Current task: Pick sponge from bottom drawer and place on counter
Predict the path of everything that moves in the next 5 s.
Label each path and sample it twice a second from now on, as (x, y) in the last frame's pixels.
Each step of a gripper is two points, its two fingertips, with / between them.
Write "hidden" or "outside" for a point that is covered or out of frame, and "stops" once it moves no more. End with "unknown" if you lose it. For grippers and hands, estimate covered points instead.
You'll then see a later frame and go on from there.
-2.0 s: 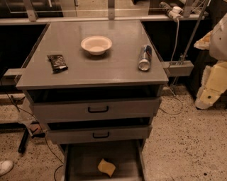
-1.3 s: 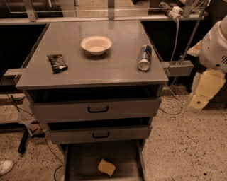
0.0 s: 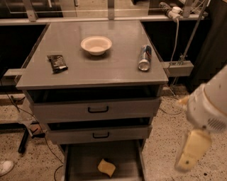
robot gripper: (178, 102)/(181, 170) (172, 124)/(180, 178) (163, 147)/(172, 180) (152, 170)/(161, 180) outside outside outside outside outside outside (115, 179)/(115, 180)

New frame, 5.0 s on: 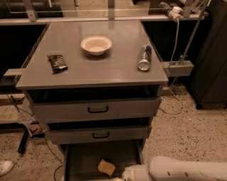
robot gripper: (115, 179)/(115, 180) (113, 180)/(111, 180) (111, 180)/(104, 180) (109, 179)/(99, 180) (107, 177)/(94, 180) (111, 173)/(90, 180) (114, 166)/(87, 179) (114, 166)/(87, 178) (113, 165)/(86, 178) (112, 164)/(86, 177) (112, 164)/(87, 176)

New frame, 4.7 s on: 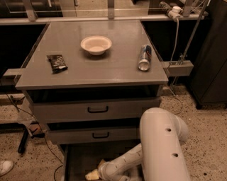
yellow sponge: (107, 168) (107, 168) (106, 168) (105, 168) (103, 170) (103, 169) (102, 169) (101, 168) (101, 165) (105, 164) (110, 160)
robot gripper: (112, 164)/(86, 177) (112, 164)/(87, 175) (111, 164)/(89, 174) (110, 165)/(91, 174) (106, 166)/(94, 171) (105, 166)/(95, 170) (104, 166)/(95, 169) (103, 164)/(94, 168) (103, 162)/(94, 165) (108, 160)/(98, 164) (114, 156)/(103, 160)

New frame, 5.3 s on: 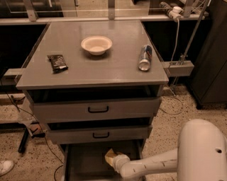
yellow sponge: (113, 158) (114, 156) (118, 152) (124, 151) (128, 150) (129, 147) (131, 142) (131, 139) (133, 133) (134, 125) (134, 113)
robot gripper: (117, 153)/(106, 158) (118, 151)/(107, 156) (122, 147)/(111, 151) (129, 146)/(117, 149) (133, 146)/(121, 149) (135, 142)/(122, 146) (137, 138)/(124, 142) (138, 134)/(124, 139) (140, 127)/(125, 133) (141, 119)/(127, 125) (142, 107)/(127, 114)

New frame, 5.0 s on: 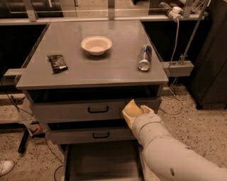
yellow sponge: (134, 113) (135, 108) (134, 96) (121, 79) (108, 70) (100, 66) (96, 64) (97, 62) (103, 60) (108, 59) (109, 61)
robot gripper: (142, 107)/(127, 114) (144, 101)/(128, 109) (143, 88)/(126, 97) (130, 71)/(113, 80) (117, 62)/(100, 72) (109, 57)/(92, 67) (105, 56)/(89, 65) (105, 54)/(90, 62) (109, 51)/(96, 60) (113, 50)/(100, 59) (115, 51)/(101, 59)

